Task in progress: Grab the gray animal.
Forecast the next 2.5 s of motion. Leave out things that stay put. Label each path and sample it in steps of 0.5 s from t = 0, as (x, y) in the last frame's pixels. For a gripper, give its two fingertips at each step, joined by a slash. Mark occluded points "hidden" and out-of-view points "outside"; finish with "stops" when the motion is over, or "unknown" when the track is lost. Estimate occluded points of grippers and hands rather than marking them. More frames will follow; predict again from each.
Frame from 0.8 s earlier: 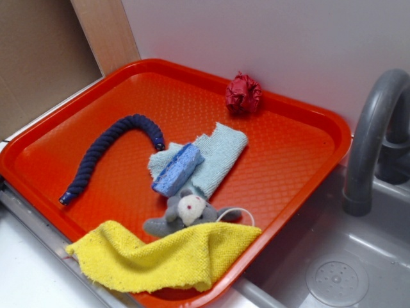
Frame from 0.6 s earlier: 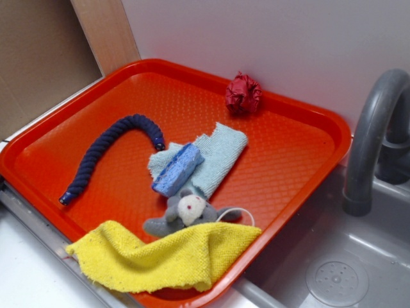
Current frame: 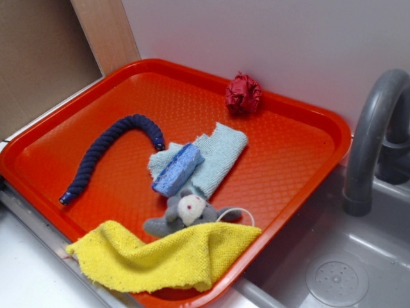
robot's right gripper: outside (71, 66)/(50, 94) (147, 157)/(114, 198) (198, 195)/(176, 239) (208, 216)/(182, 257) (208, 216)/(192, 247)

